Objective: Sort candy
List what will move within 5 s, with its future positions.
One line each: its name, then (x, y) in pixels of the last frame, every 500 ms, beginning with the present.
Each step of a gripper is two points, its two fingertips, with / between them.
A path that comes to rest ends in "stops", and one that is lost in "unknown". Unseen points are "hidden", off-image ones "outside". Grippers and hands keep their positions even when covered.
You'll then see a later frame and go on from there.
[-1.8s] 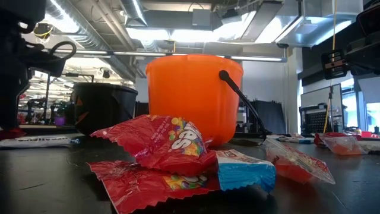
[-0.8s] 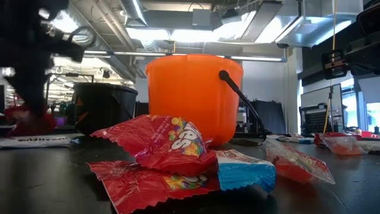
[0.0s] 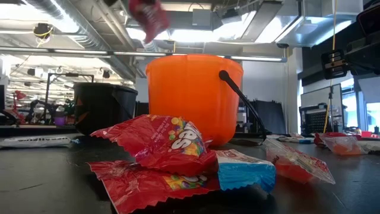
red Skittles packet: (149, 18) (174, 19) (187, 39) hidden hidden hidden hidden hidden hidden hidden hidden
white candy bar with blue ends: (37, 141) (37, 141) (37, 141) (37, 141) (37, 141) (37, 141) (37, 141) (37, 141) (37, 141) (55, 113) (84, 66)
left gripper: (148, 4)/(153, 3) (173, 4)/(178, 2) (188, 26)/(192, 24) (189, 33)/(198, 27) outside outside (40, 122)/(59, 119) (50, 137)/(61, 134) (53, 144)/(60, 142) (69, 117)/(75, 116) (96, 68)/(100, 66)

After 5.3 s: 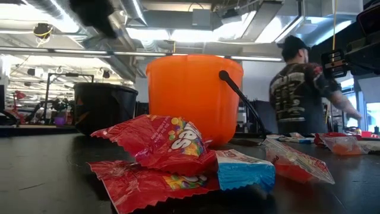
white candy bar with blue ends: (101, 38) (93, 45) (109, 53) (134, 49) hidden hidden hidden hidden hidden hidden hidden
left gripper: (112, 38)/(116, 36) (98, 39)/(102, 39) (111, 46)/(116, 45) (133, 46)/(139, 44) (120, 59)/(129, 57) (96, 39)/(105, 34) outside outside outside outside outside
right gripper: outside outside outside outside outside outside outside outside outside (324, 32)/(330, 34) (323, 24)/(328, 26)

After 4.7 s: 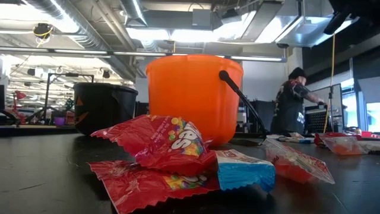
white candy bar with blue ends: (291, 140) (291, 140) (291, 140) (291, 140) (291, 140) (291, 140) (291, 140) (291, 140) (287, 138) (267, 128) (242, 101)
left gripper: outside outside outside (161, 21)/(169, 11) (160, 26)/(168, 17) (161, 27)/(168, 18) (164, 22)/(169, 13) (164, 22)/(170, 12) (163, 28)/(169, 18) (161, 36)/(168, 26) (161, 38)/(168, 28)
right gripper: (324, 32)/(330, 34) (322, 19)/(327, 21) (300, 33)/(305, 37) (290, 64)/(294, 68) (293, 99)/(298, 104) (292, 120)/(300, 123) (286, 135)/(297, 134) (282, 140)/(290, 137) (278, 139)/(282, 138) (262, 126)/(266, 127) (241, 96)/(245, 99)

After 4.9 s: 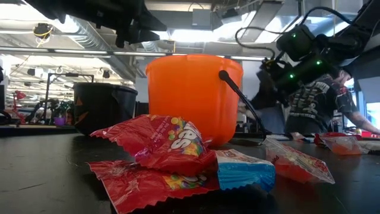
white candy bar with blue ends: (248, 112) (219, 59) (188, 42) (185, 42) (182, 43) (181, 45) (181, 48) hidden hidden hidden hidden
left gripper: (160, 38)/(167, 29) (165, 38)/(172, 28) (169, 35)/(175, 26) (169, 37)/(175, 30) (170, 39)/(174, 35) (172, 39)/(174, 36) (171, 41)/(174, 40) (154, 46)/(157, 44) (136, 71)/(140, 68) (130, 98)/(135, 95) (122, 119)/(133, 115)
right gripper: (247, 106)/(251, 109) (218, 56)/(221, 59) (186, 39)/(189, 42) (183, 39)/(186, 42) (180, 40)/(182, 43) (180, 42)/(182, 44) (180, 43)/(186, 48) (179, 44)/(186, 53) (179, 46)/(186, 54) (180, 48)/(188, 56) (181, 49)/(188, 57)

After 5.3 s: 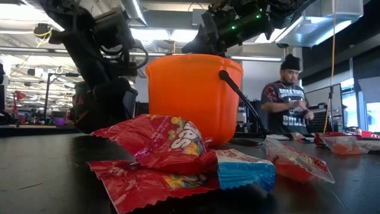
left gripper: (118, 131)/(132, 127) (116, 133)/(131, 131) (119, 122)/(132, 113) (111, 131)/(127, 127) (107, 134)/(122, 133) (95, 133)/(110, 131) (96, 125)/(109, 123) (92, 134)/(105, 133) (98, 116)/(109, 114) (107, 90)/(115, 88) (116, 64)/(121, 61)

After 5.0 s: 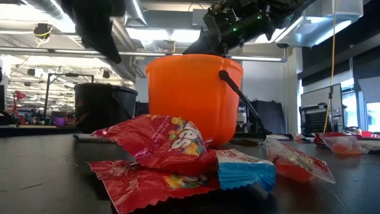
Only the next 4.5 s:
white candy bar with blue ends: (96, 137) (99, 136) (102, 134) (100, 131) (113, 76) hidden hidden hidden hidden hidden
left gripper: (116, 64)/(121, 61) (103, 100)/(114, 98) (90, 137)/(107, 135) (103, 130)/(110, 128) (119, 73)/(124, 71) (117, 63)/(122, 61) (121, 56)/(126, 51) (135, 43)/(142, 36) (144, 48)/(150, 42) (152, 48)/(157, 43)
right gripper: (182, 53)/(189, 60) (182, 53)/(189, 60) (182, 53)/(189, 60) (183, 54)/(190, 61) (183, 54)/(190, 61) (183, 54)/(190, 61) (189, 61)/(196, 67) (204, 85)/(213, 89) (213, 111)/(223, 114) (213, 120)/(223, 122)

